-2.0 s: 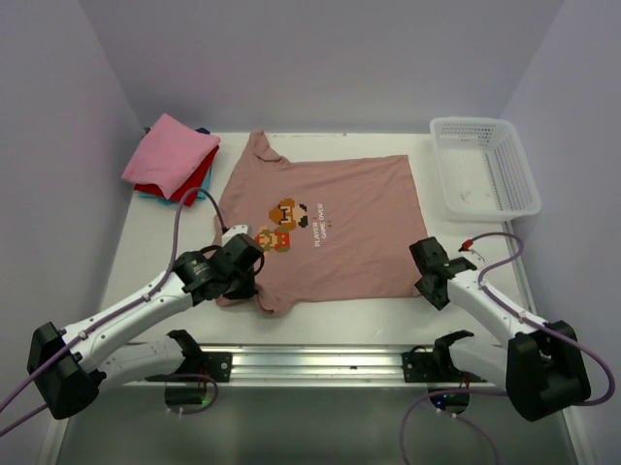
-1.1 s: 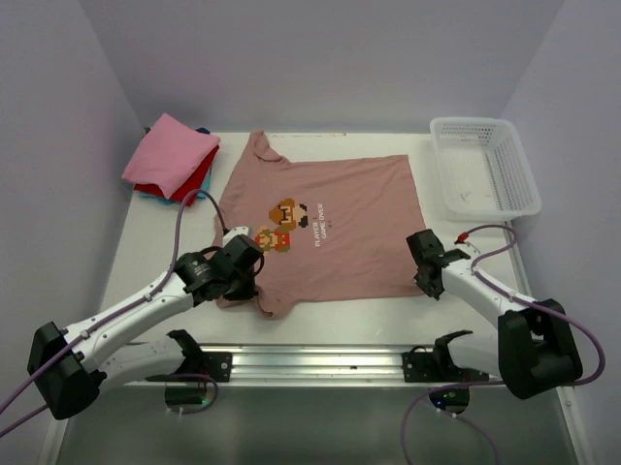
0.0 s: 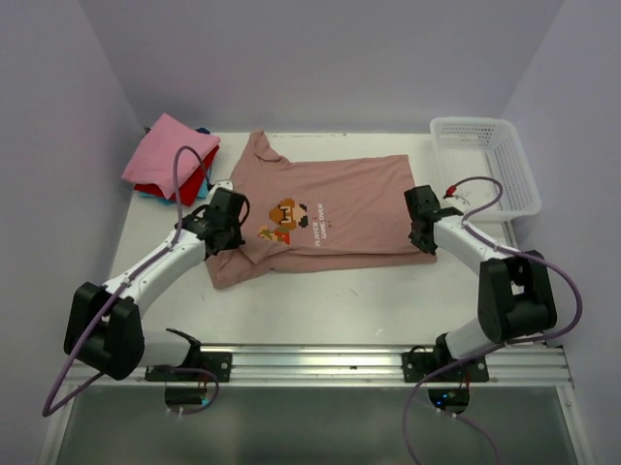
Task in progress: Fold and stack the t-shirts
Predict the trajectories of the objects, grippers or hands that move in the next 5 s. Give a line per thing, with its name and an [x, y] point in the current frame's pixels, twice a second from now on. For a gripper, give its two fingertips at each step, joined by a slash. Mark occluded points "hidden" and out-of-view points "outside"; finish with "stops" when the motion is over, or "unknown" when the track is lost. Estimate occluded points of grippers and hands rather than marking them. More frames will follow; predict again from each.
dusty pink printed t-shirt: [316, 214] [316, 212] [316, 210] [316, 208] [316, 208] [316, 208] [316, 208] [316, 208] [317, 210] [318, 224] [319, 238]
robot's left gripper: [231, 240]/[231, 240] [228, 236]/[228, 236] [225, 226]/[226, 226] [228, 222]/[230, 221] [214, 198]/[247, 190] [244, 262]/[244, 262] [252, 247]/[252, 247] [246, 258]/[246, 258] [242, 257]/[242, 257] [245, 282]/[245, 282] [237, 290]/[237, 290]
robot's right gripper: [425, 246]/[425, 246] [424, 232]/[424, 232] [422, 230]/[422, 230] [409, 218]/[425, 228] [403, 186]/[429, 201] [417, 221]/[417, 221] [412, 240]/[413, 240] [413, 244]/[413, 244] [413, 244]/[413, 244] [420, 266]/[420, 266] [416, 278]/[416, 278]

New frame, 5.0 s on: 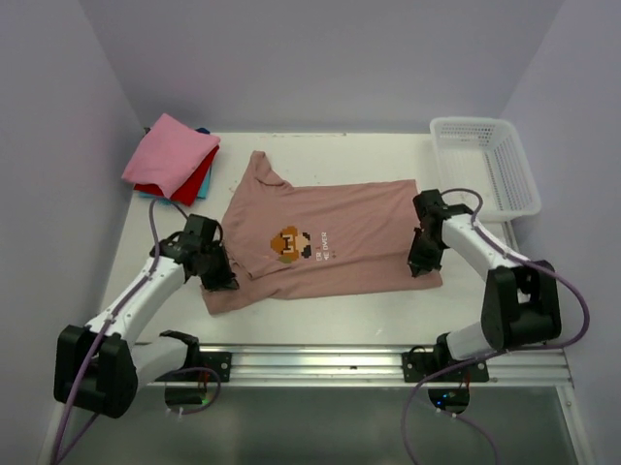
robot's left gripper: [237, 286]/[238, 286] [244, 277]/[255, 271] [251, 269]/[258, 265] [246, 274]/[259, 266] [246, 281]/[260, 273] [251, 280]/[263, 271] [251, 278]/[263, 270] [255, 273]/[258, 270] [258, 258]/[258, 258] [265, 252]/[265, 252] [261, 250]/[265, 248]
robot's right gripper: [414, 275]/[414, 275] [391, 242]/[407, 248] [388, 244]/[403, 249] [389, 244]/[404, 248] [390, 244]/[405, 248] [391, 244]/[406, 248] [392, 245]/[405, 248] stops

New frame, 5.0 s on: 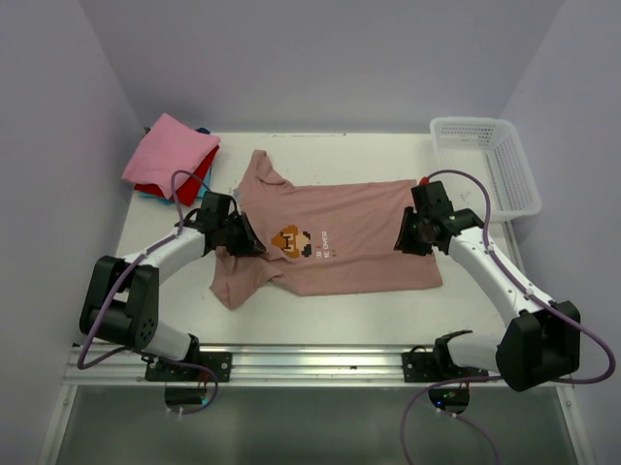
robot's left gripper: [262, 250]/[264, 248] [267, 244]/[267, 244] [273, 235]/[273, 235] [277, 235]/[277, 235] [272, 222]/[294, 220] [261, 248]/[269, 246] [252, 276]/[252, 276] [241, 281]/[241, 281] [222, 288]/[225, 287] [240, 285]/[240, 285] [225, 295]/[225, 295]
robot's right gripper: [396, 247]/[403, 249] [396, 247]/[403, 249] [396, 247]/[402, 249] [396, 249]/[402, 251] [396, 250]/[402, 252] [398, 253]/[401, 254] [399, 253]/[400, 253] [401, 252]/[401, 252] [405, 252]/[405, 252] [406, 256]/[406, 256] [410, 257]/[410, 257]

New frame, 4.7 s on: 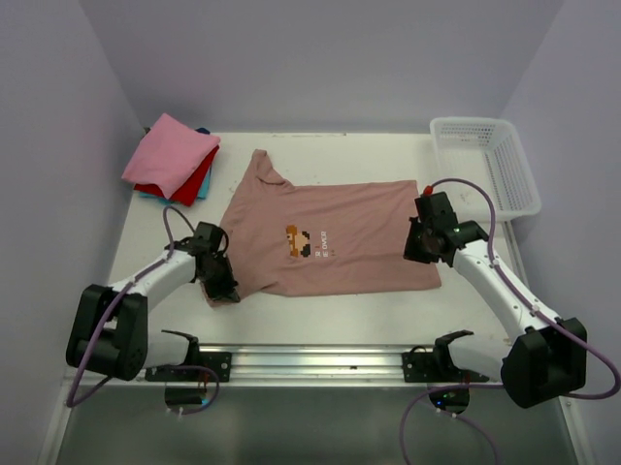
robot's left gripper: [237, 299]/[237, 299] [207, 285]/[207, 285] [222, 249]/[232, 244] [247, 165]/[255, 160] [240, 149]/[245, 143] [253, 153]/[259, 143] [265, 155]/[266, 155] [259, 154]/[259, 154] [254, 149]/[254, 149] [256, 157]/[256, 157] [258, 155]/[258, 154]
robot's right gripper: [407, 256]/[407, 256] [410, 256]/[410, 256] [398, 252]/[419, 257] [381, 204]/[408, 210] [384, 216]/[411, 221] [383, 220]/[411, 225] [386, 223]/[411, 228] [387, 204]/[415, 209] [376, 177]/[394, 181] [269, 210]/[269, 210] [251, 191]/[268, 186]

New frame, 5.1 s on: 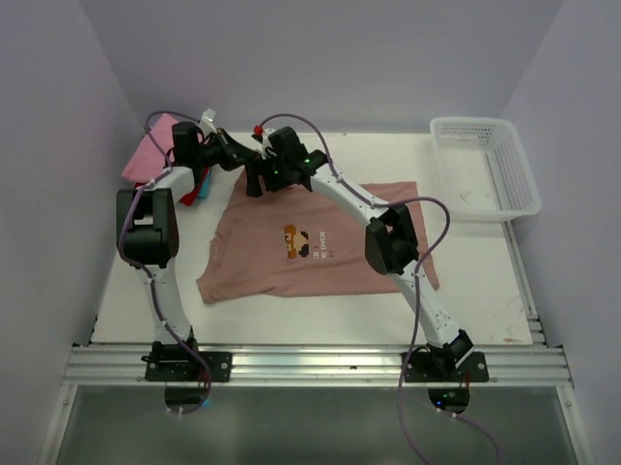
dusty pink printed t-shirt: [316, 237] [316, 237] [316, 237] [316, 237] [316, 237] [317, 238] [319, 241] [321, 244] [322, 249] stops
robot's left gripper: [258, 154]/[258, 154] [259, 154]/[259, 154] [260, 159]/[260, 159] [256, 159]/[256, 159] [254, 160]/[254, 160] [254, 162]/[254, 162] [254, 162]/[254, 162] [252, 167]/[252, 167] [250, 222]/[251, 222] [251, 255]/[252, 255] [250, 250]/[250, 250]
robot's right gripper: [248, 195]/[269, 187] [254, 190]/[272, 180] [265, 178]/[267, 176] [277, 177]/[282, 174] [288, 163]/[295, 159] [301, 137]/[315, 131] [339, 154]/[363, 150] [409, 155]/[433, 157] [405, 168]/[428, 169] [403, 169]/[425, 171] [407, 201]/[425, 203]

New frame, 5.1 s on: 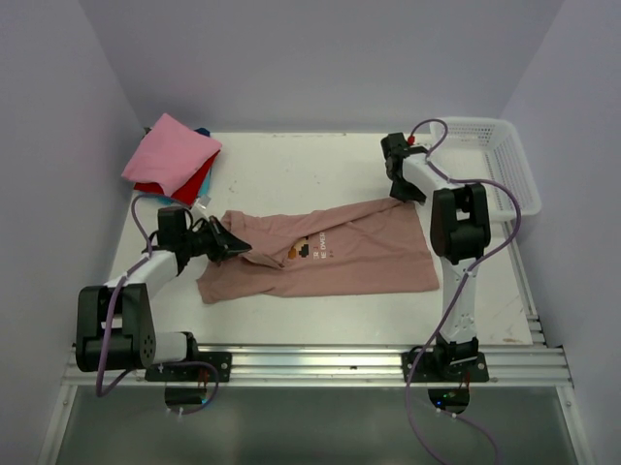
robot's left gripper: [250, 247]/[250, 247] [250, 248]/[250, 248] [249, 249]/[249, 249] [247, 245]/[247, 245] [242, 215]/[242, 215] [242, 220]/[242, 220] [242, 235]/[243, 235] [240, 241]/[240, 240] [227, 238]/[245, 225] [245, 212]/[245, 212] [245, 223]/[245, 223]
robot's right gripper: [407, 199]/[424, 202] [406, 197]/[421, 200] [411, 196]/[412, 196] [413, 195]/[413, 195] [425, 176]/[425, 176] [424, 203]/[424, 203] [423, 214]/[423, 214] [424, 225]/[424, 225] [414, 215]/[436, 220] [410, 213]/[410, 213] [402, 216]/[402, 216]

